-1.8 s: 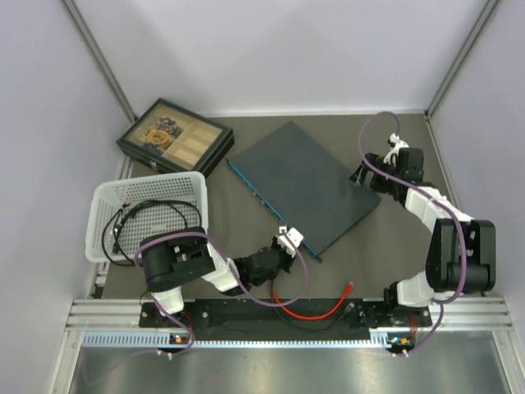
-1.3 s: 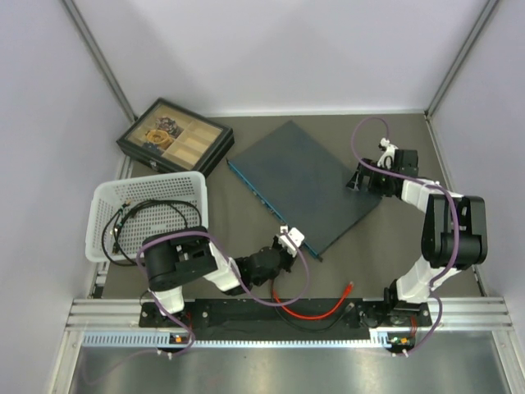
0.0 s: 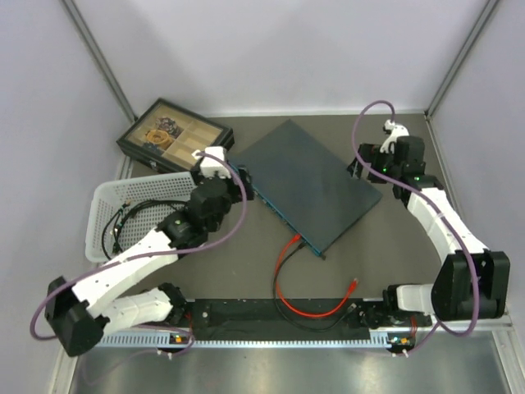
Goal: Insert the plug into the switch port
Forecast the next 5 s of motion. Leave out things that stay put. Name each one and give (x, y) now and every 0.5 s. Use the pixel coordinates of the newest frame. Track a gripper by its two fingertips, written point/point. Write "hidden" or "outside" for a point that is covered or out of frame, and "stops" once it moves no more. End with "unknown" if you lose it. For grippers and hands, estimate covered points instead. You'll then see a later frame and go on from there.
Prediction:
black network cable: (154, 228) (154, 228) (154, 228) (154, 228) (154, 228) (154, 228) (154, 226) (156, 224) (163, 221) stops
robot's left gripper: (220, 177)/(250, 176) (156, 198)/(183, 185) (129, 221)/(149, 201) (102, 223)/(118, 200) (129, 230)/(145, 209) (124, 228)/(142, 206) (107, 232)/(121, 208) (131, 234)/(145, 212) (151, 219)/(167, 203) (142, 213)/(158, 199) (138, 215)/(156, 200)
robot's right gripper: (348, 169)/(374, 171) (324, 180)/(347, 178) (320, 183)/(342, 180) (317, 186)/(338, 183) (316, 186)/(337, 183) (315, 187)/(336, 184) (315, 188)/(335, 185) stops

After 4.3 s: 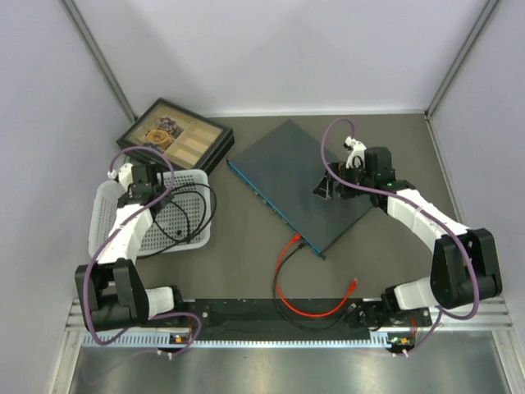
robot's left gripper: (147, 214)/(163, 199) (139, 213)/(155, 199) (132, 220)/(150, 202) (123, 230)/(140, 212) (119, 228)/(137, 210) (113, 228)/(129, 210) (121, 221)/(135, 209) (119, 211)/(137, 200) (127, 205)/(146, 201) (132, 199)/(144, 196) (134, 200)/(142, 198)
robot's right gripper: (314, 192)/(334, 189) (314, 192)/(334, 189) (313, 193)/(333, 189) (318, 192)/(337, 190) (317, 189)/(336, 187) (314, 187)/(333, 186) (311, 194)/(331, 193) (311, 195)/(330, 193) (310, 196)/(329, 195) stops

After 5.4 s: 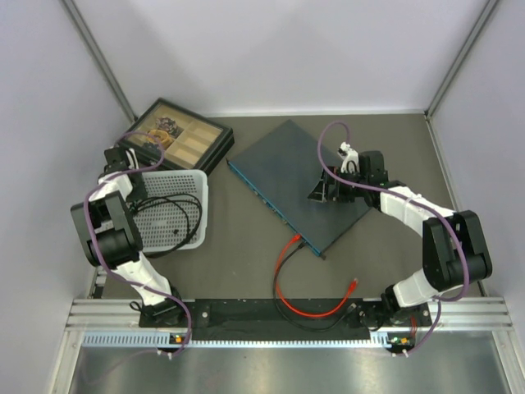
black network cable: (152, 217) (159, 221) stops
robot's left gripper: (135, 201)/(143, 199) (140, 210)/(147, 207) (140, 208)/(147, 205) (153, 176)/(160, 175) (193, 168)/(194, 169) (145, 200)/(157, 199) (151, 204)/(163, 205) (144, 194)/(157, 197) (154, 193)/(163, 198) (162, 195)/(172, 201) (166, 195)/(169, 197)
robot's right gripper: (308, 197)/(326, 197) (308, 197)/(326, 197) (307, 197)/(325, 198) (297, 194)/(315, 190) (281, 194)/(294, 184) (285, 208)/(297, 196) stops

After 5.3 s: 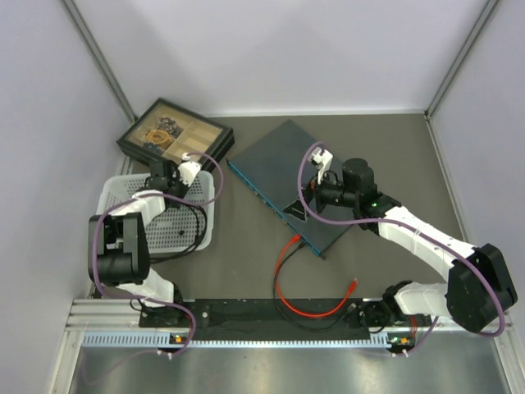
black network cable: (167, 229) (167, 228) (168, 232) (168, 228) (177, 216) (201, 208) (218, 206) (219, 207) (223, 206) (224, 203) (231, 193)
robot's left gripper: (176, 198)/(178, 199) (176, 198)/(182, 201) (173, 200)/(173, 200) (142, 136)/(142, 136) (209, 84)/(209, 84) (305, 160)/(305, 160) (314, 154)/(314, 154) (259, 151)/(288, 167) (212, 191)/(240, 206) (209, 206)/(210, 206) (186, 149)/(186, 149)
robot's right gripper: (283, 209)/(297, 193) (283, 209)/(297, 193) (282, 211)/(296, 195) (282, 213)/(296, 198) (285, 205)/(299, 189) (289, 188)/(303, 172) (291, 170)/(296, 166) (315, 160)/(316, 160) (325, 159)/(326, 159) (327, 159)/(327, 159) (322, 161)/(323, 161)

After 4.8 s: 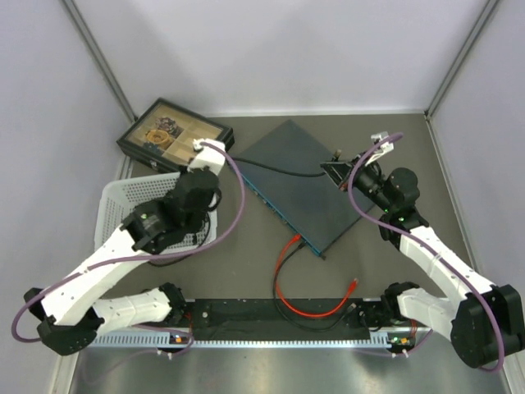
black network cable: (226, 200) (244, 177) (266, 160) (278, 187) (297, 233) (302, 242) (297, 245) (297, 248) (288, 253) (278, 256) (275, 258)
robot's left gripper: (192, 174)/(192, 174) (194, 120)/(194, 120) (241, 86)/(241, 86) (252, 157)/(254, 158) (218, 173)/(247, 190) (266, 187)/(288, 205) (301, 197)/(315, 214) (310, 209)/(310, 209) (289, 208)/(289, 208) (283, 217)/(284, 217) (283, 225)/(283, 225)
robot's right gripper: (324, 162)/(325, 161) (325, 157)/(325, 157) (332, 154)/(333, 154) (332, 167)/(333, 167) (323, 180)/(323, 180) (308, 186)/(309, 186) (308, 185)/(308, 185) (310, 185)/(311, 185) (319, 183)/(331, 178) (313, 203)/(318, 183) (311, 204)/(310, 188)

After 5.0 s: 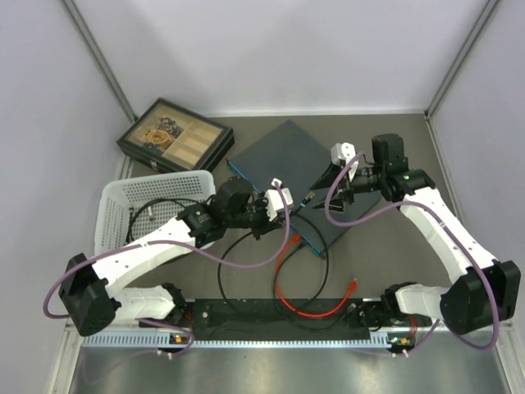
black network cable: (275, 258) (275, 258) (275, 258) (275, 258) (276, 258) (275, 257) (274, 257) (262, 258) (246, 287) (251, 294) (258, 286)
robot's left gripper: (283, 225)/(283, 225) (284, 226)/(284, 226) (283, 224)/(283, 224) (276, 208)/(280, 217) (285, 196)/(295, 214) (297, 198)/(300, 204) (291, 199)/(291, 199) (266, 198)/(266, 198) (286, 237)/(286, 237) (288, 247)/(288, 247) (273, 223)/(273, 223)
robot's right gripper: (311, 204)/(310, 189) (307, 203)/(306, 194) (305, 200)/(305, 200) (304, 198)/(304, 198) (300, 203)/(300, 203) (300, 195)/(300, 195) (299, 196)/(300, 194) (320, 186)/(339, 182) (327, 224)/(349, 225) (322, 235)/(342, 238) (315, 238)/(334, 240)

